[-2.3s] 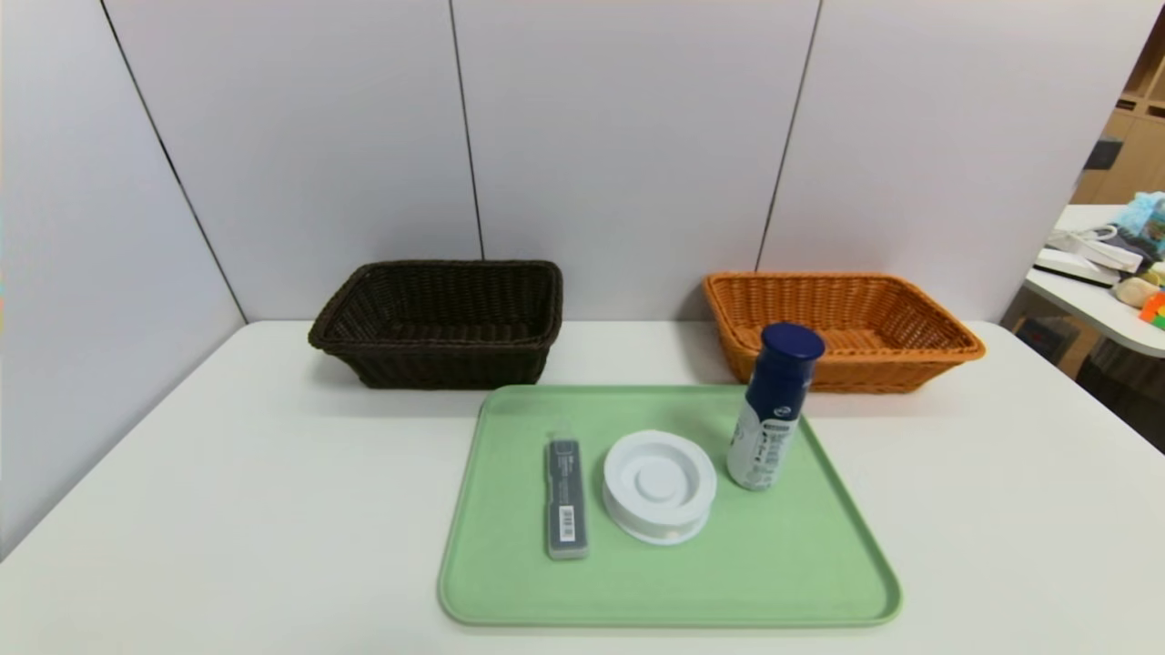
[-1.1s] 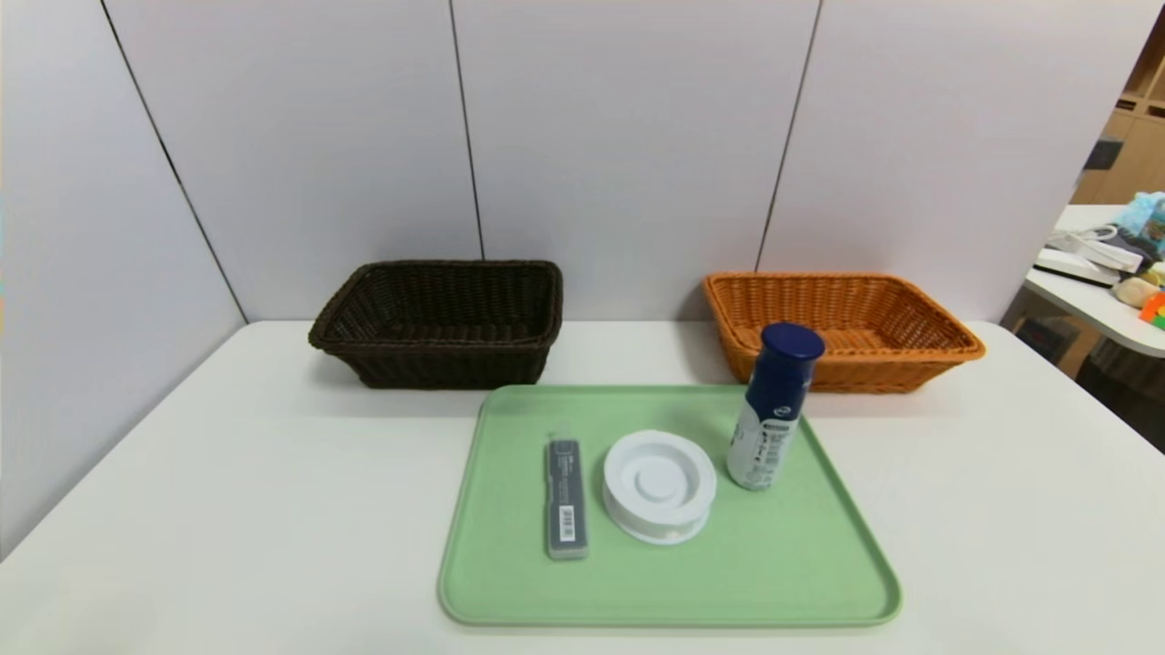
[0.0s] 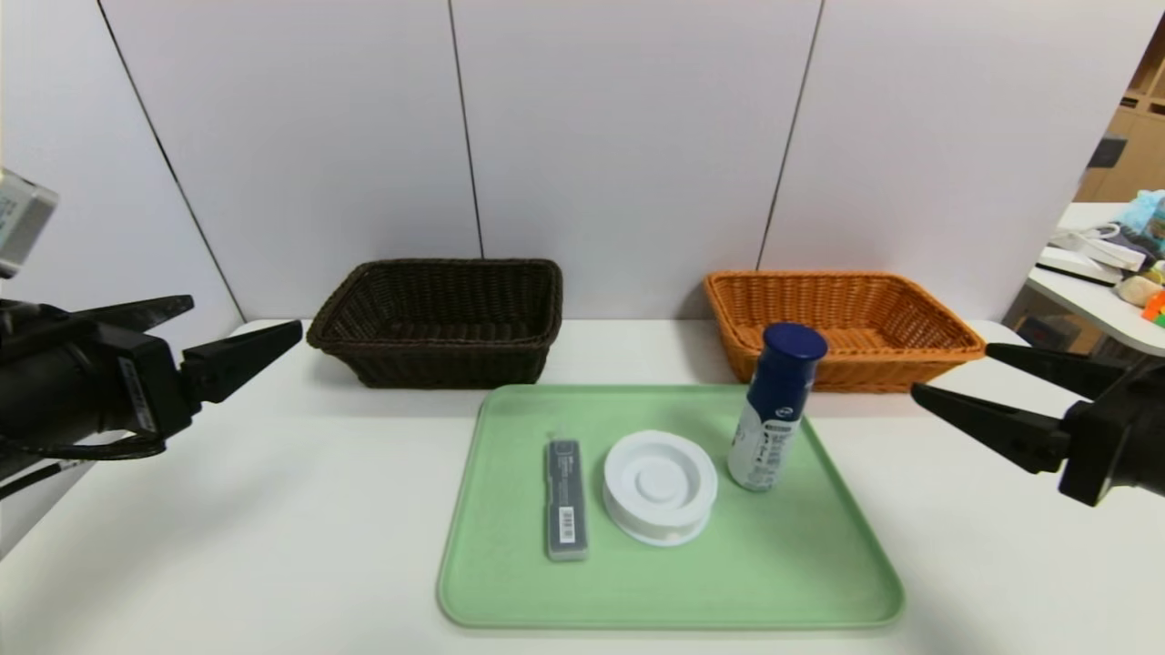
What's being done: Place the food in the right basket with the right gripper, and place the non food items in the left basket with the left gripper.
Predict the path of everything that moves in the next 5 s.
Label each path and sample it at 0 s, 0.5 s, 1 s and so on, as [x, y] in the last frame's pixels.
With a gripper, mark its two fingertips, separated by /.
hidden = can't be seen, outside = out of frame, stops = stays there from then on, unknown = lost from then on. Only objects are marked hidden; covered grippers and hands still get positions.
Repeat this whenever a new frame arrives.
robot's left gripper: [157, 286]/[273, 305] [227, 321]/[329, 336] [251, 344]/[348, 359] [258, 346]/[355, 362] [271, 356]/[365, 371] [274, 362]/[367, 378] [275, 364]/[368, 379] [275, 368]/[368, 384] [275, 371]/[368, 387] stops
robot's right gripper: [959, 366]/[1047, 329] [848, 431]/[920, 385] [822, 442]/[891, 397] [777, 431]/[843, 391] [743, 441]/[805, 401] [732, 428]/[793, 390] [725, 416]/[786, 379] [724, 413]/[785, 376] stops

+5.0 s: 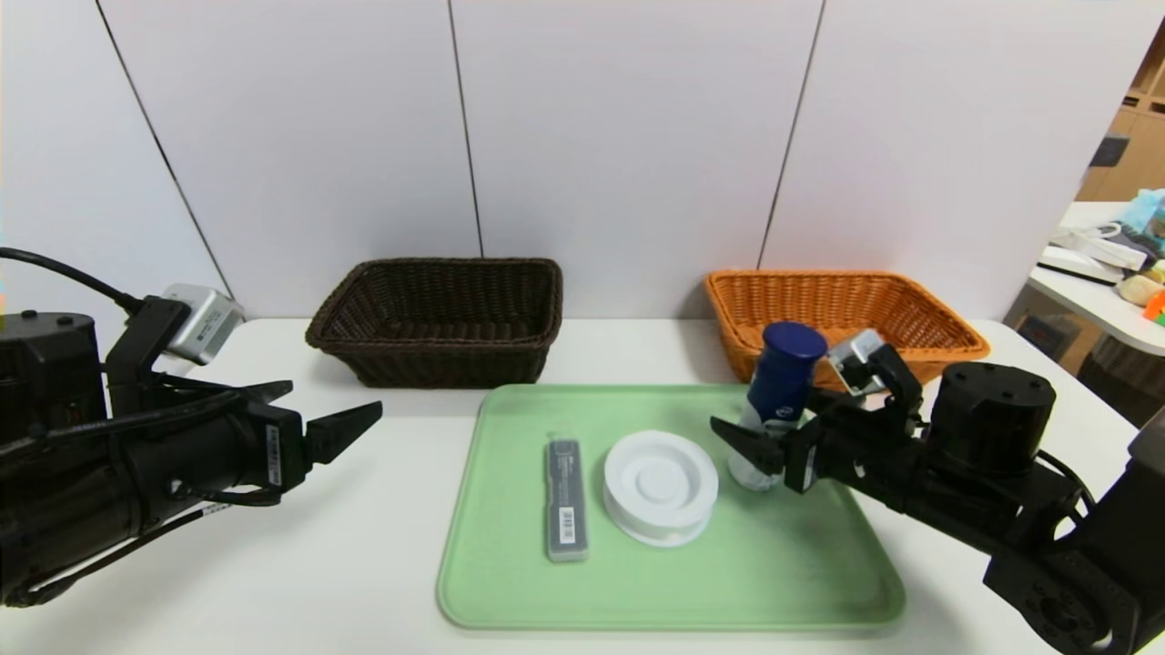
blue and white drink bottle: [774, 408] [776, 407] [779, 411] [784, 351] [840, 217] [868, 171] [865, 198] [861, 222] [858, 241] [854, 259] [847, 269]
robot's left gripper: [280, 378]/[372, 394] [284, 380]/[374, 395] [284, 381]/[375, 396] [284, 382]/[375, 398] [287, 385]/[377, 402] [295, 382]/[386, 401] [297, 382]/[388, 401] [301, 381]/[391, 399] [302, 376]/[392, 394] [309, 366]/[398, 383] [313, 369]/[401, 385]
robot's right gripper: [723, 407]/[783, 371] [735, 399]/[769, 379] [738, 405]/[766, 388] [728, 367]/[761, 352] [763, 223]/[802, 216] [836, 150]/[877, 150] [837, 175]/[872, 178] [830, 212]/[864, 215] [835, 227]/[868, 230] [833, 246]/[865, 248] [827, 260]/[859, 262]

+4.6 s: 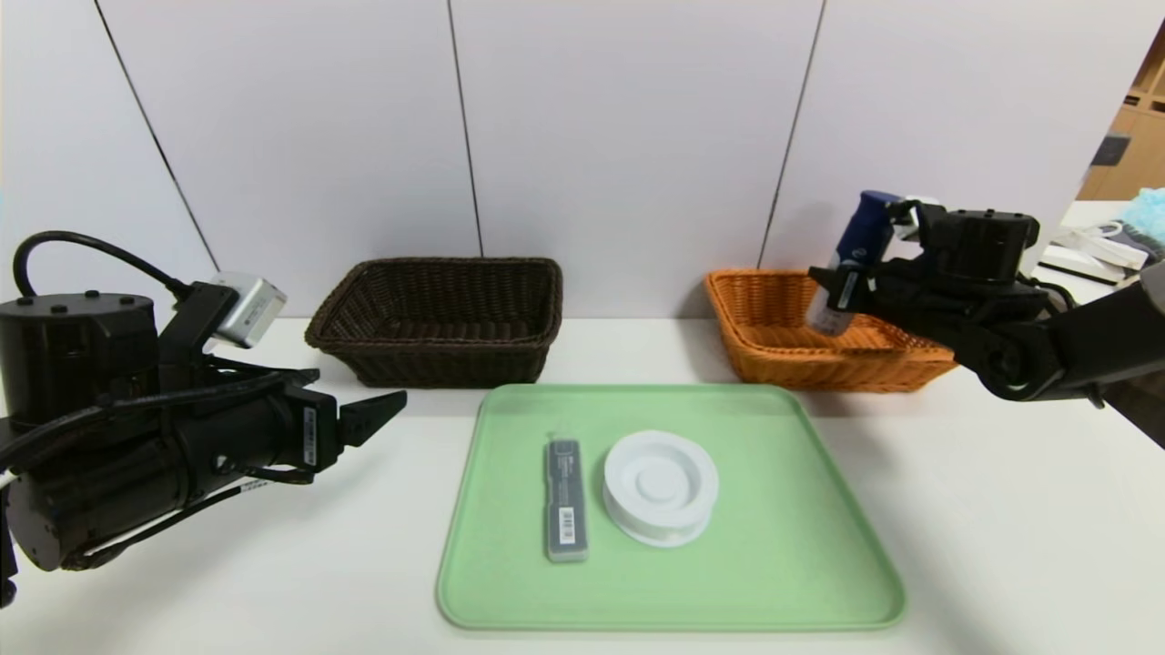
blue and white drink bottle: [852, 262] [846, 271] [842, 278] [835, 288] stops
robot's left gripper: [310, 366]/[399, 383] [314, 369]/[402, 386] [318, 367]/[405, 384] [320, 368]/[407, 384] [319, 367]/[406, 384] [317, 363]/[405, 380] [323, 360]/[411, 378] [358, 365]/[449, 393] [403, 335]/[503, 370] [456, 336]/[555, 371] [465, 385]/[566, 410]
robot's right gripper: [832, 249]/[864, 251] [827, 261]/[859, 263] [823, 268]/[855, 270] [818, 268]/[857, 270] [810, 261]/[868, 264] [830, 189]/[902, 192] [935, 55]/[1035, 61] [1032, 187]/[1150, 188] [1067, 295]/outside [1055, 320]/outside [1045, 337]/outside

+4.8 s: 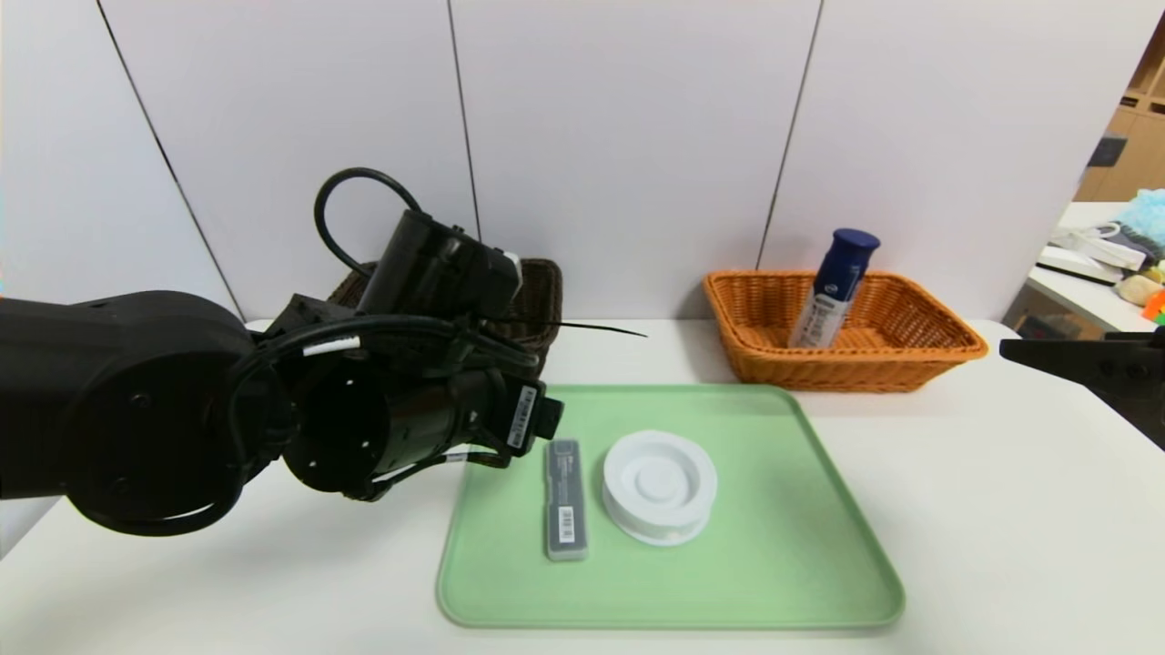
flat grey plastic case: [564, 495] [564, 495] [564, 495] [564, 495] [564, 495] [564, 495] [564, 495] [564, 495] [560, 495] [547, 494] [525, 492]
robot's left gripper: [464, 364]/[563, 392] [462, 401]/[565, 421] [480, 410]/[582, 421] [499, 423]/[599, 431] [504, 437]/[603, 447] [502, 451]/[599, 460] [504, 455]/[600, 465] [508, 458]/[603, 470] [509, 461]/[602, 473] [536, 464]/[577, 468] [556, 465]/[559, 466]
robot's right gripper: [1043, 326]/[1161, 319] [1060, 385]/outside [1075, 426]/outside [1081, 463]/outside [1029, 458]/[1156, 447] [1020, 450]/[1147, 440] [1021, 441]/[1148, 432] [1020, 435]/[1146, 426] [1012, 432]/[1137, 423] stops

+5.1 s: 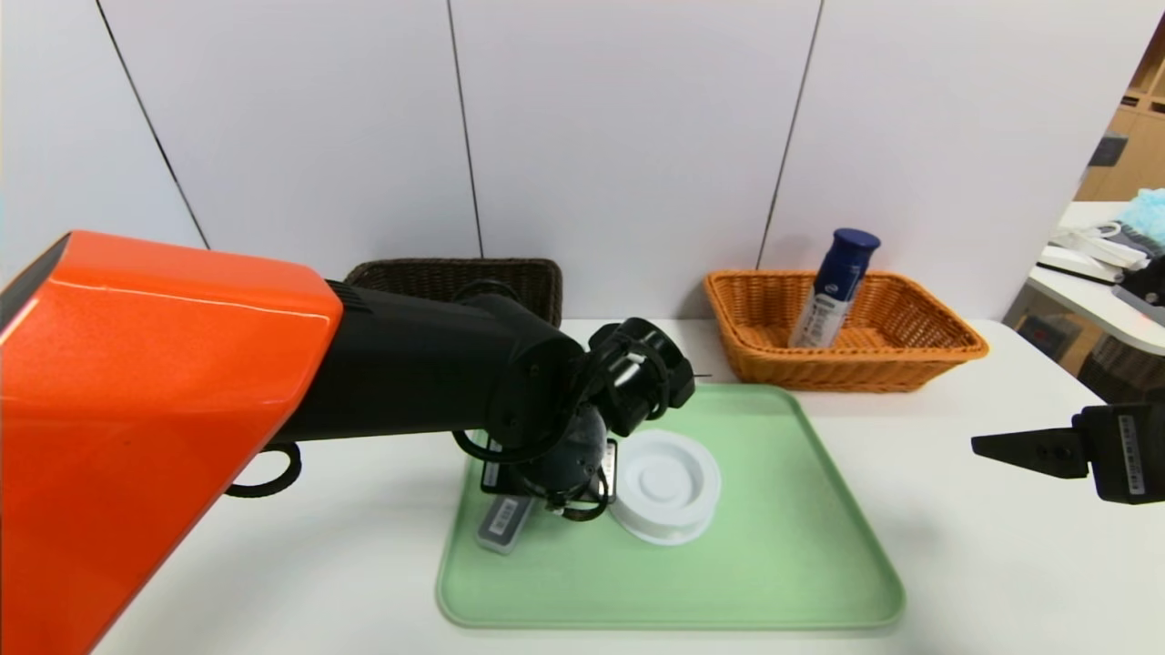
flat grey plastic case: [522, 491] [522, 491] [521, 491] [521, 491] [521, 491] [521, 491] [521, 491] [521, 491] [520, 491] [529, 493] [578, 473]
robot's left gripper: [556, 466]/[558, 466] [537, 465]/[554, 467] [509, 460]/[576, 468] [486, 457]/[570, 467] [489, 462]/[580, 471] [489, 466]/[580, 475] [495, 464]/[586, 472] [500, 465]/[574, 470] [518, 465]/[547, 467] [517, 465]/[547, 467] [581, 452]/[617, 457]
robot's right gripper: [1006, 429]/[1130, 421] [1004, 431]/[1129, 423] [1002, 433]/[1126, 425] [1002, 437]/[1126, 429] [1002, 437]/[1125, 429] [1003, 438]/[1126, 430] [1002, 438]/[1125, 430] [998, 446]/[1120, 437] stops

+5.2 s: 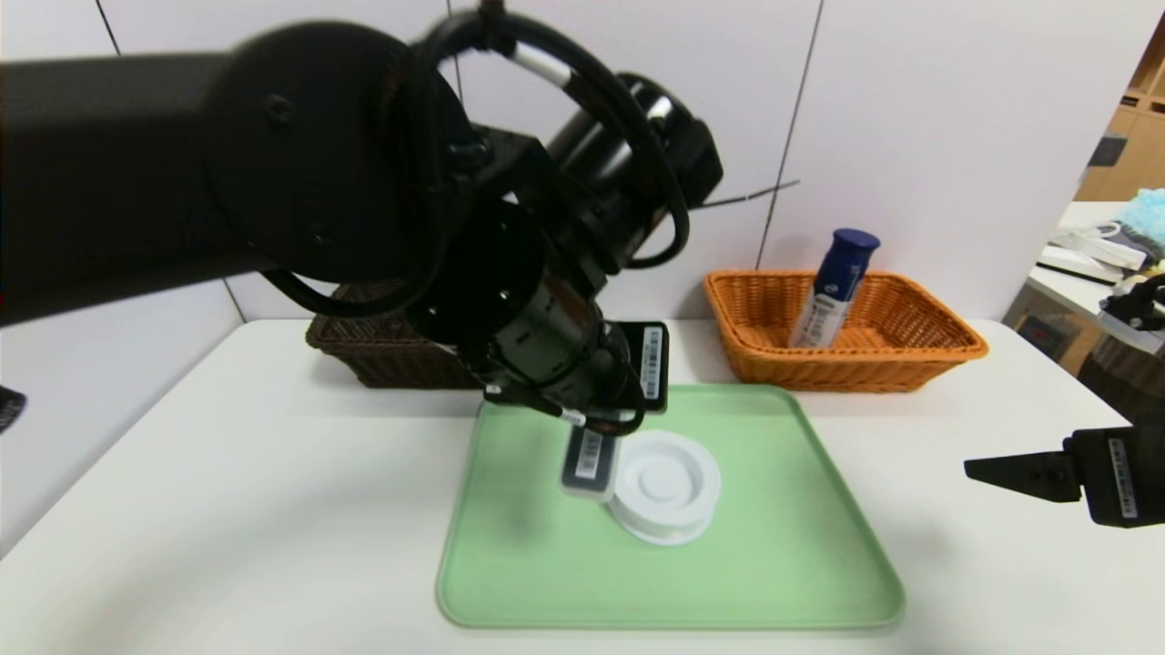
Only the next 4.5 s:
flat grey plastic case: [597, 426] [512, 315] [462, 284] [433, 294] [425, 308] [422, 317] [430, 340] [430, 340] hidden hidden
robot's left gripper: [600, 387]/[639, 390] [509, 252]/[544, 248] [434, 232]/[462, 225] [419, 271]/[443, 262] [412, 292]/[431, 278] [404, 305]/[431, 285] [390, 307]/[439, 271] [407, 244]/[481, 213] [448, 227]/[542, 240] [537, 325]/[644, 346]
robot's right gripper: [997, 454]/[1118, 445] [1001, 452]/[1122, 443] [1006, 457]/[1127, 447] [1006, 465]/[1127, 456] [1004, 482]/[1124, 471] [1009, 493]/[1129, 482] [1011, 493]/[1131, 482] [1013, 501]/[1133, 489] [1024, 510]/[1144, 498] [1030, 479]/[1150, 465]

